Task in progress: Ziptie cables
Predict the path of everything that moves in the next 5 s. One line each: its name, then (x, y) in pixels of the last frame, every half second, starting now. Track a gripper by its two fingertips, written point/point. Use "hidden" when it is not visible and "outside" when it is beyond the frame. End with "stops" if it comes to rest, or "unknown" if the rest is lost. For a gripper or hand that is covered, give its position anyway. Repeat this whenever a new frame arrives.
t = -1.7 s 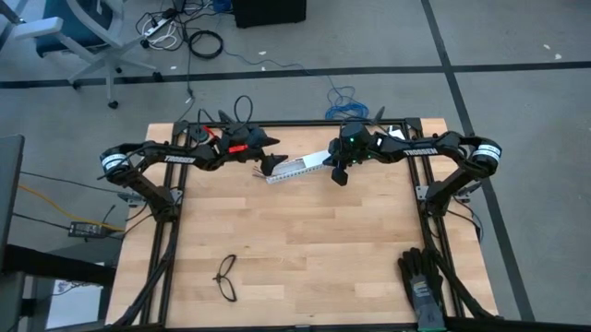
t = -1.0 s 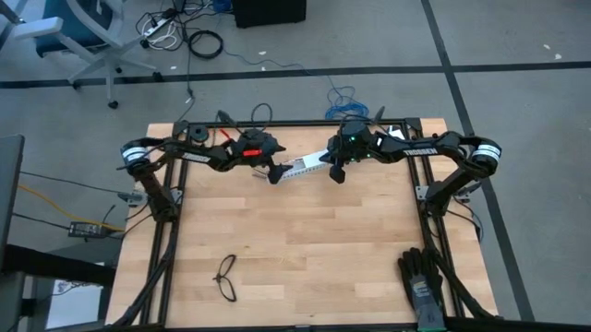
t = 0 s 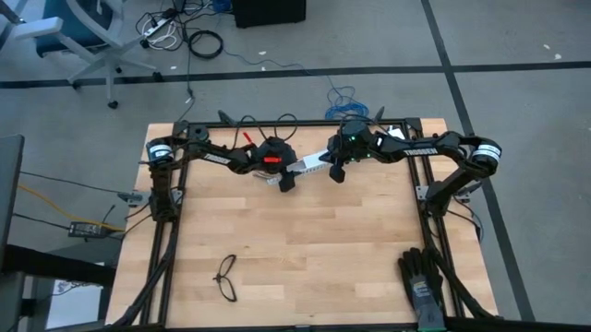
white slotted cable duct: (316, 163) (316, 163) (316, 163) (315, 163) (311, 164) (307, 164) (300, 166) (295, 168) stops
white duct cover: (353, 148) (348, 150) (344, 152) (340, 153) (339, 152) (337, 151) (335, 151) (332, 152) (329, 153) (324, 155) (323, 155)
bundle of colored wires: (304, 163) (303, 163) (303, 163) (302, 163) (298, 164) (294, 164) (286, 167) (281, 170) stops
robot's left gripper: (298, 160)/(302, 173) (299, 162)/(301, 170) (298, 161)/(300, 170) (296, 159)/(300, 172) (292, 157)/(296, 172) (286, 162)/(289, 176) (277, 161)/(279, 176) (270, 168)/(273, 181) (269, 166)/(271, 180) (264, 164)/(267, 178) (263, 168)/(268, 181)
robot's right gripper: (319, 159)/(319, 159) (319, 158)/(319, 158) (299, 166)/(299, 166) (300, 160)/(300, 160) stops

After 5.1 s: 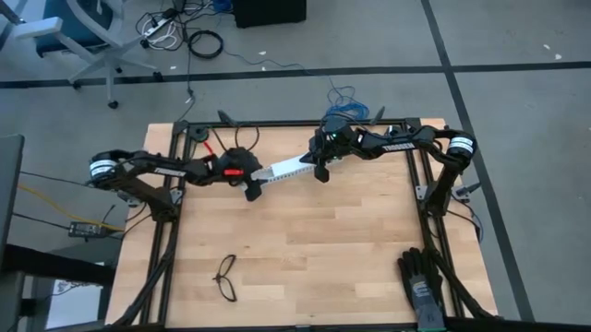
white duct cover: (323, 155) (323, 155) (323, 155) (319, 156) (315, 156) (313, 157) (313, 157) (314, 157) (315, 157) (313, 158) (308, 161)
robot's left gripper: (263, 167)/(268, 181) (265, 169)/(269, 180) (265, 169)/(269, 179) (265, 169)/(268, 179) (264, 168)/(268, 179) (263, 165)/(269, 180) (252, 173)/(258, 188) (253, 174)/(259, 188) (254, 175)/(259, 187) stops
robot's right gripper: (300, 161)/(300, 161) (300, 160)/(300, 160) (301, 160)/(301, 160) (285, 170)/(285, 170) (284, 164)/(284, 164) (288, 162)/(288, 162) (290, 161)/(290, 161) (290, 161)/(290, 161) (290, 161)/(290, 161) (296, 159)/(296, 159) (284, 168)/(284, 168)

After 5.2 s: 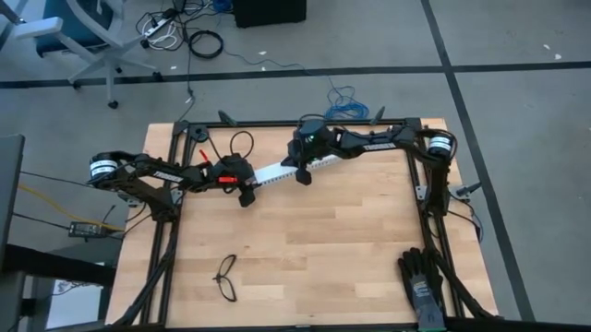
robot's left gripper: (258, 174)/(262, 184) (259, 169)/(265, 182) (250, 171)/(255, 185) (245, 177)/(250, 190) (247, 179)/(252, 189) (248, 179)/(251, 188) (248, 178)/(252, 187) (248, 178)/(252, 187) (249, 177)/(253, 186) stops
robot's right gripper: (282, 165)/(282, 165) (286, 163)/(286, 163) (287, 162)/(287, 162) (287, 162)/(287, 162) (286, 161)/(286, 161) (280, 170)/(280, 170) (267, 180)/(267, 180) (280, 175)/(280, 175) (268, 175)/(268, 175) (279, 169)/(279, 169) (285, 164)/(285, 164)

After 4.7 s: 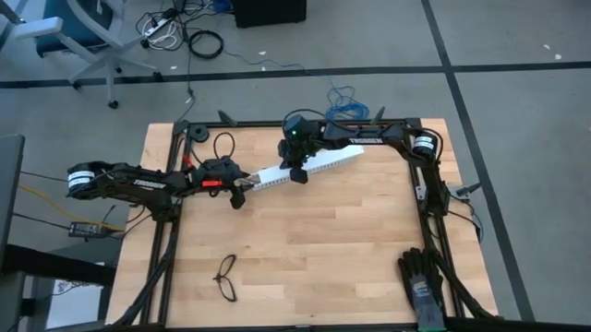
robot's right gripper: (280, 168)/(280, 168) (290, 162)/(290, 162) (292, 163)/(292, 163) (291, 162)/(291, 162) (290, 161)/(290, 161) (289, 164)/(289, 164) (282, 176)/(282, 176) (270, 178)/(270, 178) (289, 171)/(289, 171) (278, 173)/(278, 173) (289, 171)/(289, 171)

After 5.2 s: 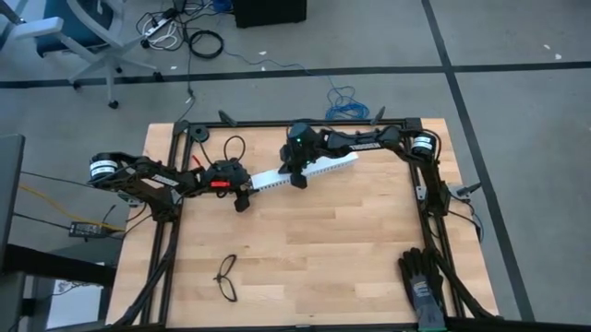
robot's left gripper: (256, 179)/(259, 190) (256, 179)/(259, 190) (256, 178)/(260, 189) (255, 175)/(261, 188) (261, 169)/(266, 184) (257, 173)/(262, 187) (254, 189)/(258, 202) (255, 193)/(261, 206) (261, 191)/(267, 203) (261, 184)/(266, 194) (261, 184)/(266, 195)
robot's right gripper: (278, 173)/(278, 173) (301, 165)/(301, 165) (281, 164)/(281, 164) (285, 163)/(285, 163) (295, 155)/(295, 155) (299, 158)/(299, 158) (299, 159)/(299, 159) (298, 163)/(298, 163) (301, 166)/(301, 166) (297, 170)/(297, 170) (279, 177)/(279, 177)

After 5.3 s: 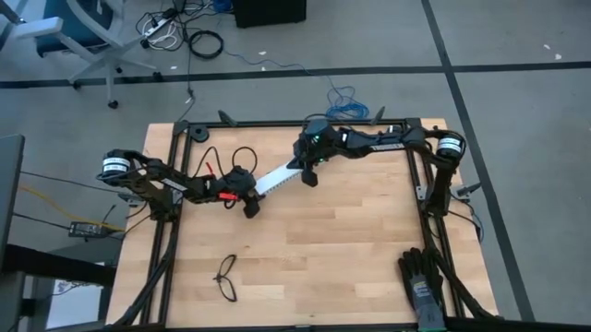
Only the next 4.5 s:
robot's left gripper: (260, 184)/(266, 196) (260, 185)/(266, 200) (254, 172)/(261, 189) (240, 156)/(249, 174) (231, 154)/(241, 171) (219, 150)/(230, 165) (209, 150)/(221, 165) (208, 152)/(220, 166) (209, 157)/(221, 170) (223, 161)/(231, 178)
robot's right gripper: (286, 167)/(286, 167) (298, 164)/(298, 164) (310, 156)/(310, 156) (325, 155)/(325, 155) (342, 157)/(342, 157) (358, 152)/(358, 152) (365, 144)/(365, 144) (373, 156)/(373, 156) (370, 165)/(370, 165) (369, 168)/(369, 168)

